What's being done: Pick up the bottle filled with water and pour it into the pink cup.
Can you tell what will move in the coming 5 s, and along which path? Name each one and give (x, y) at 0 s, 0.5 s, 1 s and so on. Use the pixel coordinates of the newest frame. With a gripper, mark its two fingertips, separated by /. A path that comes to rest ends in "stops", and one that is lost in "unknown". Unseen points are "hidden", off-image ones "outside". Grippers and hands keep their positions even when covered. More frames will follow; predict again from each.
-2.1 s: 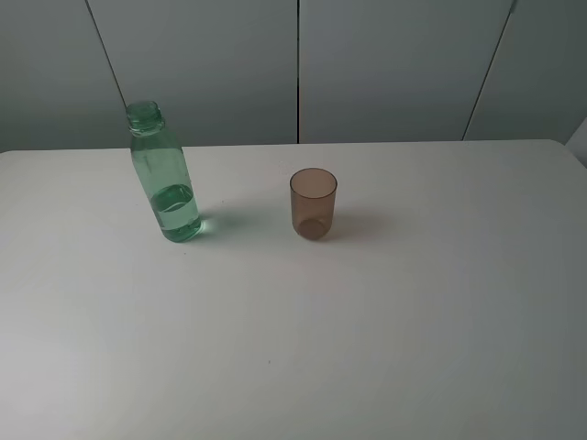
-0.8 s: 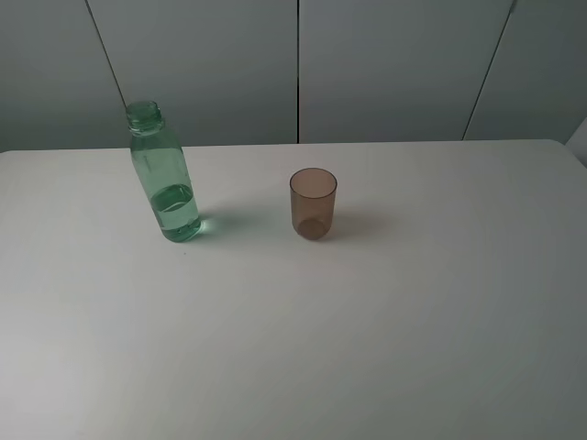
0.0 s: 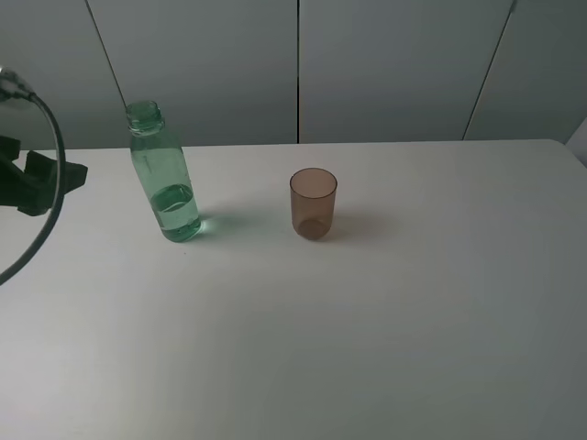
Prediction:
black robot gripper: (87, 169)/(20, 142) (84, 197)/(17, 167) (114, 204)/(58, 174) (146, 203)/(97, 174) (145, 198)/(95, 169) (159, 197)/(114, 168) (173, 195)/(131, 166) (187, 192)/(147, 164) (201, 190)/(164, 162) (203, 187)/(166, 159) (207, 185)/(171, 157)

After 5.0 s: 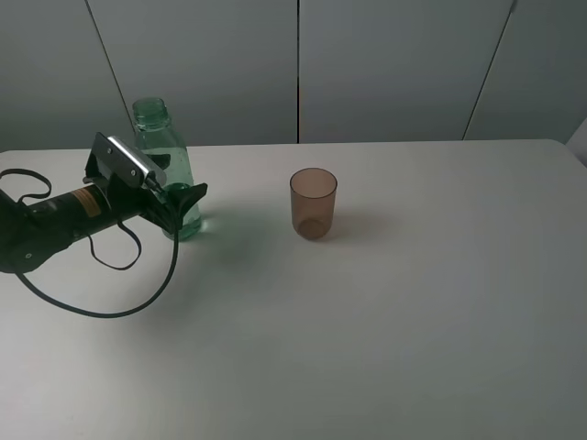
green transparent bottle: (167, 171) (170, 168) (198, 90) (245, 72) (282, 102) (293, 125) (293, 120) (298, 117) (299, 113) (300, 108) (300, 107)
black robot gripper: (207, 185)/(171, 157) (204, 181)/(173, 159) (231, 112)/(205, 79) (270, 100)/(247, 54) (300, 123)/(297, 79) (297, 143)/(309, 97) (297, 139)/(311, 96) (301, 131)/(318, 94) (302, 125)/(319, 89) (303, 119)/(319, 83) (305, 116)/(321, 83)

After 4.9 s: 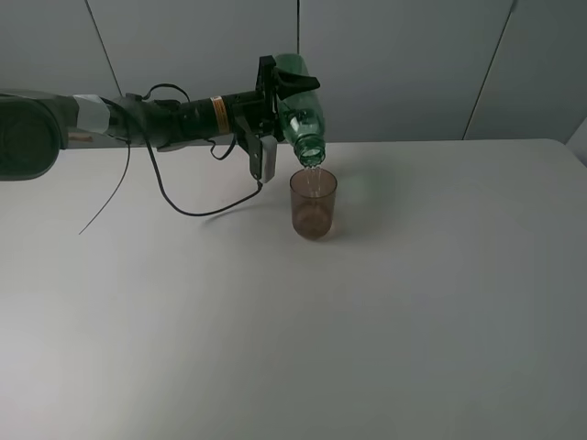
green transparent bottle: (300, 108) (301, 102) (302, 97) (307, 98) (311, 98) (313, 98) (271, 89) (196, 72) (119, 92) (119, 124) (129, 146)
black robot gripper: (305, 117)/(320, 83) (308, 111)/(323, 78) (311, 106)/(326, 75) (314, 107)/(331, 81) (317, 105)/(336, 83) (319, 107)/(337, 78) (286, 99)/(285, 71) (224, 78)/(193, 64) (160, 116)/(115, 98) (159, 147)/(112, 129) (166, 168)/(122, 149)

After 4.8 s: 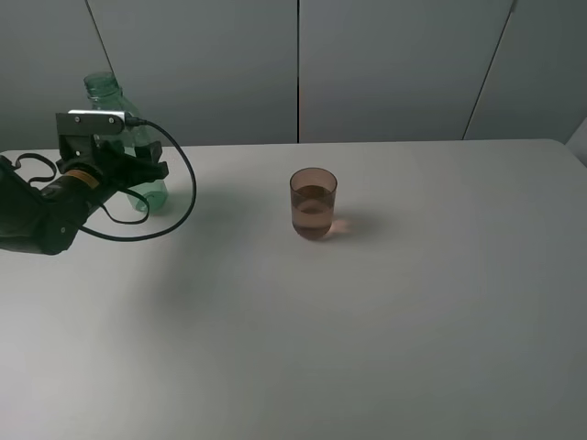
black robot gripper: (165, 166)/(121, 148) (167, 173)/(123, 153) (169, 172)/(118, 151) (169, 179)/(117, 157) (165, 185)/(109, 162) (146, 189)/(88, 159) (96, 170)/(20, 126) outside outside outside outside

